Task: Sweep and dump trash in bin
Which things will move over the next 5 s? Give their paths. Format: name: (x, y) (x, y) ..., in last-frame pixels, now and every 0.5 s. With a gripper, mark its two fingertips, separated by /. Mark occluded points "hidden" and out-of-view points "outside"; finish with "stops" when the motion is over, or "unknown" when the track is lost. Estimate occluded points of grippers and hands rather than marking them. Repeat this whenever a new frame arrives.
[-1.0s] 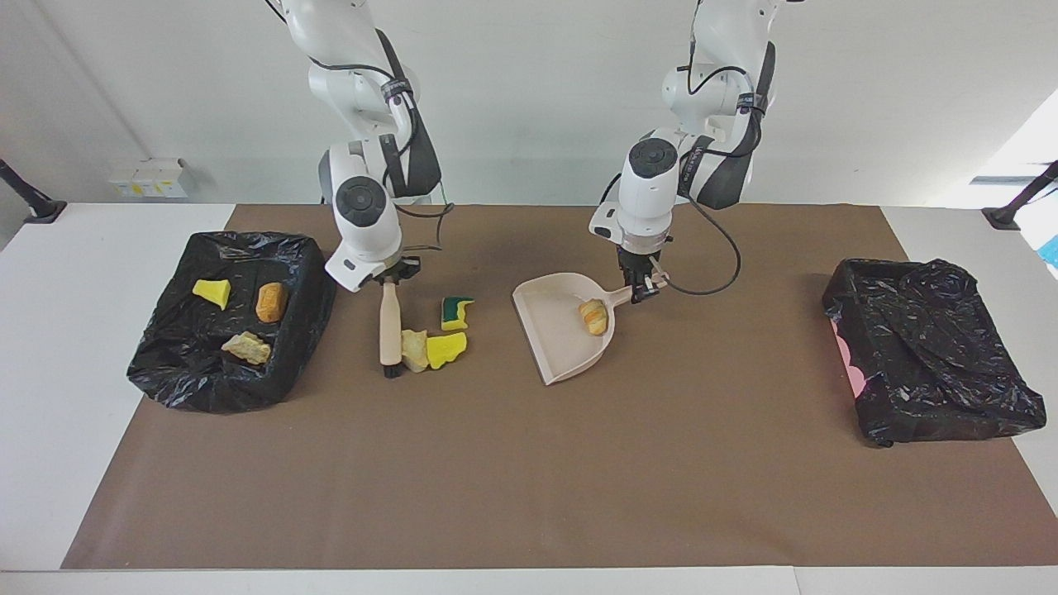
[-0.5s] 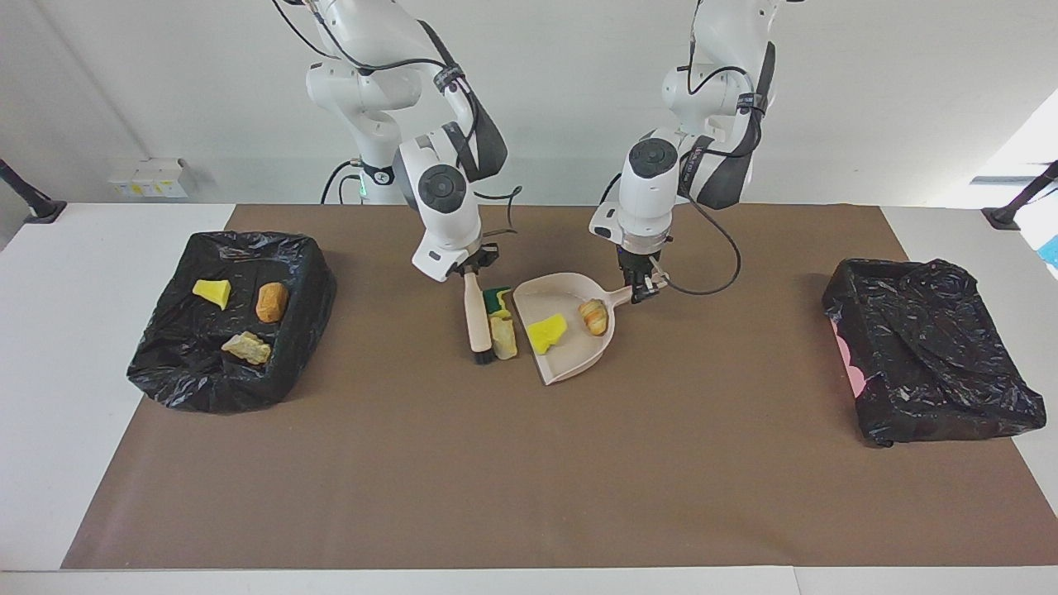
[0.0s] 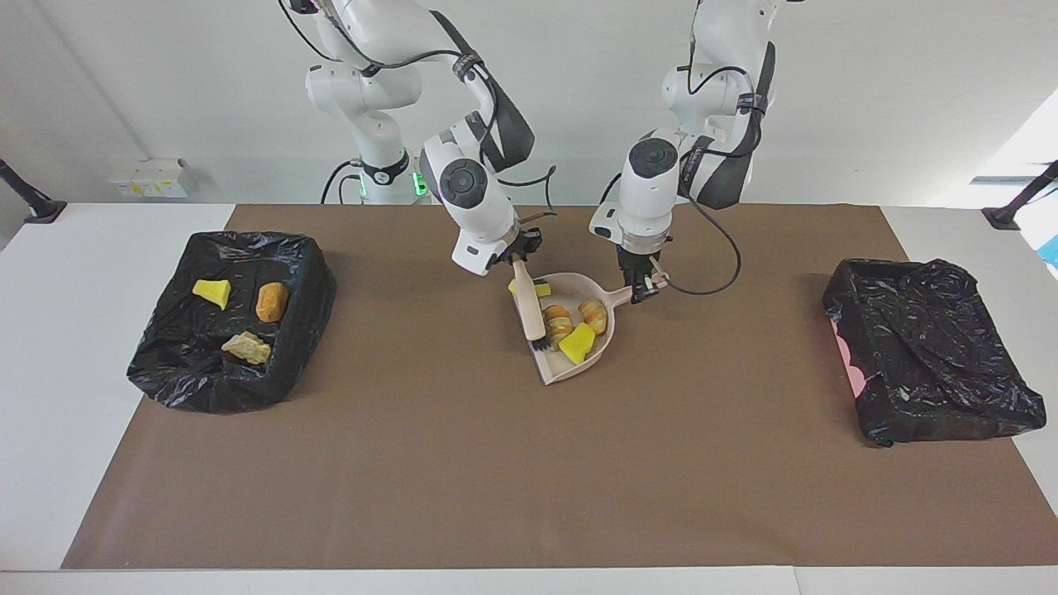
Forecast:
beige hand brush: (527, 304) (543, 300) (502, 296) (475, 293) (526, 272) (569, 260) (575, 259) (573, 252) stops
pale pink dustpan: (569, 324) (569, 324) (581, 325) (621, 318) (729, 286) (885, 268) (971, 276) (1004, 293) (1019, 298) (1009, 283) (942, 305)
yellow and green sponge piece: (531, 289) (529, 301) (546, 300) (585, 290) (689, 256) (835, 243) (905, 258) (927, 281) (933, 292) (926, 296) hidden
yellow sponge piece: (577, 342) (578, 342) (588, 345) (625, 340) (732, 309) (899, 291) (977, 295) (1001, 312) (996, 334) (980, 347) (980, 347)
pale croissant piece: (559, 322) (562, 321) (570, 325) (607, 318) (711, 286) (867, 269) (939, 279) (959, 302) (957, 325) (944, 337) hidden
golden bread piece: (593, 316) (593, 316) (606, 320) (646, 315) (757, 286) (915, 263) (987, 266) (995, 282) (973, 301) (946, 312) hidden
robot's left gripper: (630, 292)/(636, 303) (630, 292)/(636, 303) (639, 296)/(645, 307) (708, 288)/(713, 300) (821, 264)/(828, 277) (964, 236)/(977, 248) outside outside outside outside (1023, 231)/(1042, 241)
robot's right gripper: (517, 261)/(528, 258) (525, 256)/(536, 251) (488, 250)/(501, 245) (460, 244)/(473, 241) (518, 229)/(530, 228) (556, 223)/(567, 222) (559, 228)/(581, 227) (547, 225)/(589, 224) (506, 228)/(554, 221) (433, 241)/(487, 231) (351, 261)/(406, 258)

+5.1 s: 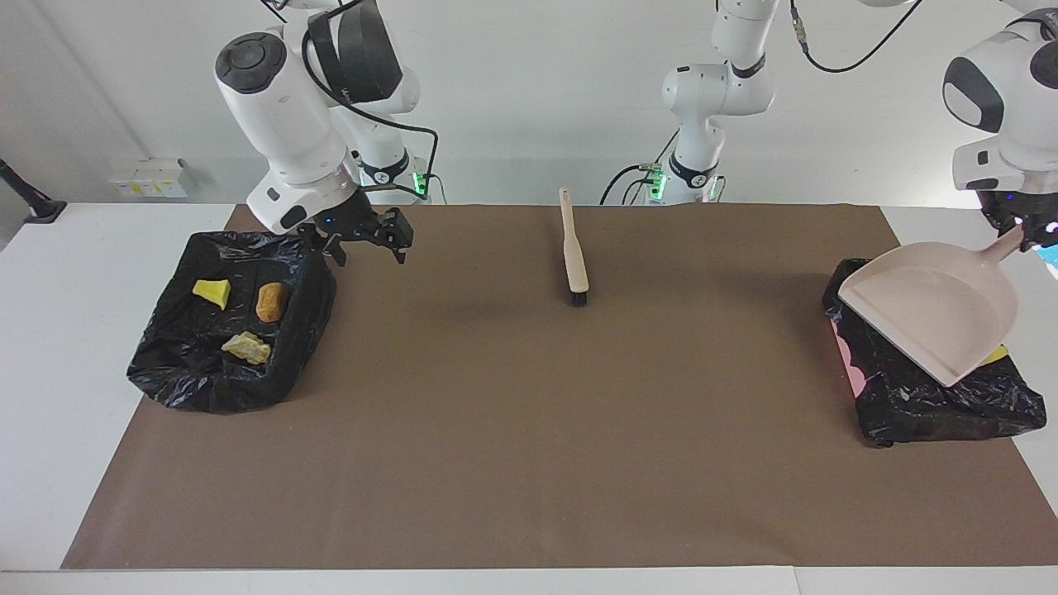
pale pink dustpan: (934, 307) (836, 342) (759, 365) (624, 410) (588, 430) stops
robot's left gripper: (1011, 234)/(1030, 245) (868, 270)/(886, 277) (738, 301)/(755, 305) (611, 331)/(627, 332) (572, 361)/(588, 361) (568, 362)/(589, 361) (579, 340)/(630, 341) (677, 282)/(734, 283) (771, 217)/(833, 221) (788, 204)/(849, 208) (806, 201)/(867, 203)
robot's right gripper: (347, 262)/(401, 260) (297, 258)/(354, 259) (250, 243)/(308, 249) (224, 240)/(281, 246) (222, 235)/(280, 240) (243, 222)/(302, 226) stops

